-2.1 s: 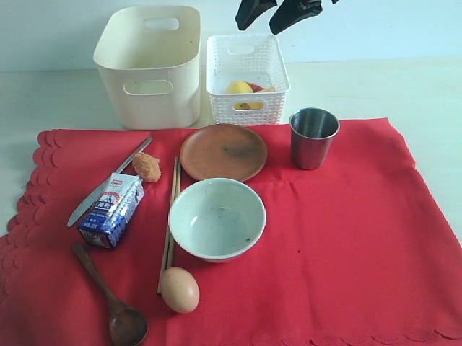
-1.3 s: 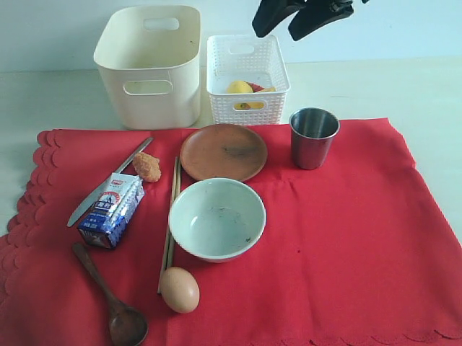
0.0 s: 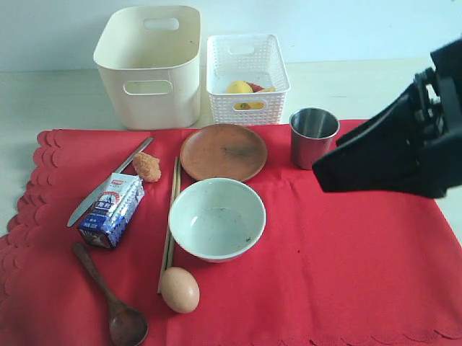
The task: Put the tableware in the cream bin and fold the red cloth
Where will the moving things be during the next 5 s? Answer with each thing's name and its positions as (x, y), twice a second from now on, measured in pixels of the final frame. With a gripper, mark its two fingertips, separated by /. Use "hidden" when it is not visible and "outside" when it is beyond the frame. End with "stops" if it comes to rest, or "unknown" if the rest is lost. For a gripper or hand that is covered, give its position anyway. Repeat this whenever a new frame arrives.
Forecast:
black robot gripper: (322, 190)/(338, 143) (296, 278)/(313, 229) (239, 329)/(255, 266) (175, 343)/(196, 309) (177, 327)/(154, 293) (176, 324)/(155, 289) (171, 325)/(165, 291) (167, 321)/(167, 287) (158, 297)/(155, 264) (168, 246)/(153, 215) (201, 155)/(193, 130)

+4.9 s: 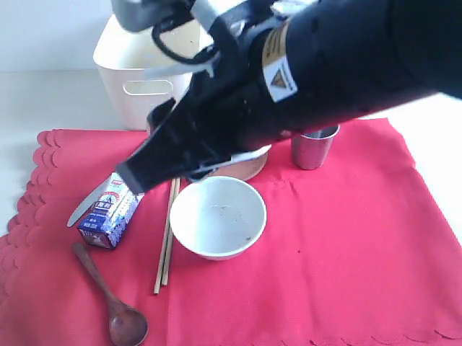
brown egg: hidden (267, 1) (258, 26) (249, 38) (253, 57) (254, 76) (266, 87) (267, 92) stops
black robot gripper: (192, 180)/(178, 151) (235, 53)/(252, 43) (242, 29)/(273, 23) (234, 41)/(263, 37) (240, 60)/(265, 56) (241, 79)/(265, 75) (239, 82)/(272, 73) (240, 52)/(279, 42) (234, 56)/(277, 52) (226, 54)/(272, 53) (192, 54)/(243, 48)

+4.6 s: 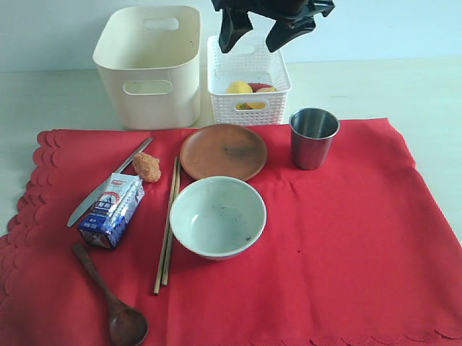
blue and white milk carton: (111, 210) (111, 210) (111, 210) (111, 210) (111, 210) (111, 210) (112, 212) (114, 214) (115, 214) (108, 173) (108, 92)
black robot gripper: (224, 53)/(271, 52) (184, 54)/(236, 47) (130, 73)/(188, 56) (72, 130)/(133, 99) (55, 184)/(119, 148) (64, 208)/(135, 179) (75, 222)/(142, 202) (91, 220)/(136, 212) (94, 220)/(135, 214) (84, 175)/(128, 166) (77, 91)/(127, 76)

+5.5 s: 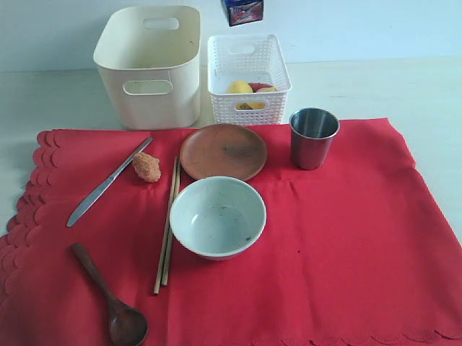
blue and white milk carton: (244, 6) (255, 24) (263, 71) (258, 69) (253, 67) (253, 67) (253, 67) (253, 67) (253, 67) hidden hidden
black robot gripper: (224, 0)/(263, 0) (238, 17)/(274, 12) (247, 63)/(279, 60) (245, 42)/(284, 37) (237, 24)/(282, 19) (205, 21)/(252, 15) (173, 18)/(222, 10) (147, 37)/(196, 28) (128, 90)/(176, 77) (122, 123)/(167, 108) (123, 144)/(165, 126)

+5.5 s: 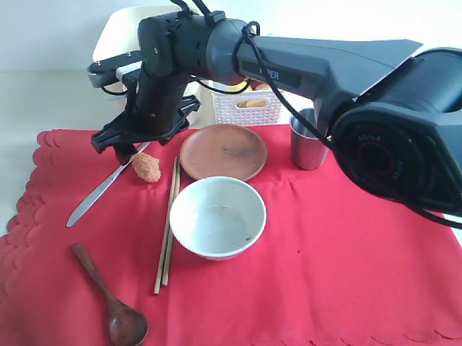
orange fried nugget: (147, 167) (147, 167) (150, 156) (155, 109) (199, 55) (244, 1) (259, 36) (255, 82) (247, 87) stops
black robot gripper: (123, 164)/(163, 145) (133, 183)/(167, 163) (141, 171)/(162, 158) (141, 125)/(166, 113) (184, 67)/(211, 58) (227, 9)/(255, 2) (246, 46)/(271, 40) (242, 89)/(269, 82) (238, 80)/(280, 71) (248, 35)/(299, 27) outside

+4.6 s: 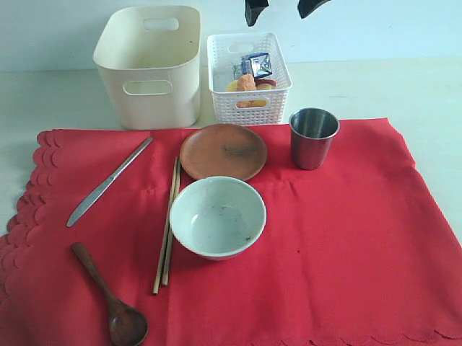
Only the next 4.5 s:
black robot gripper: (250, 26)/(302, 18) outside outside outside outside outside (354, 81)/(410, 76) (343, 105)/(380, 105) (331, 128)/(350, 134) (332, 130)/(341, 133)

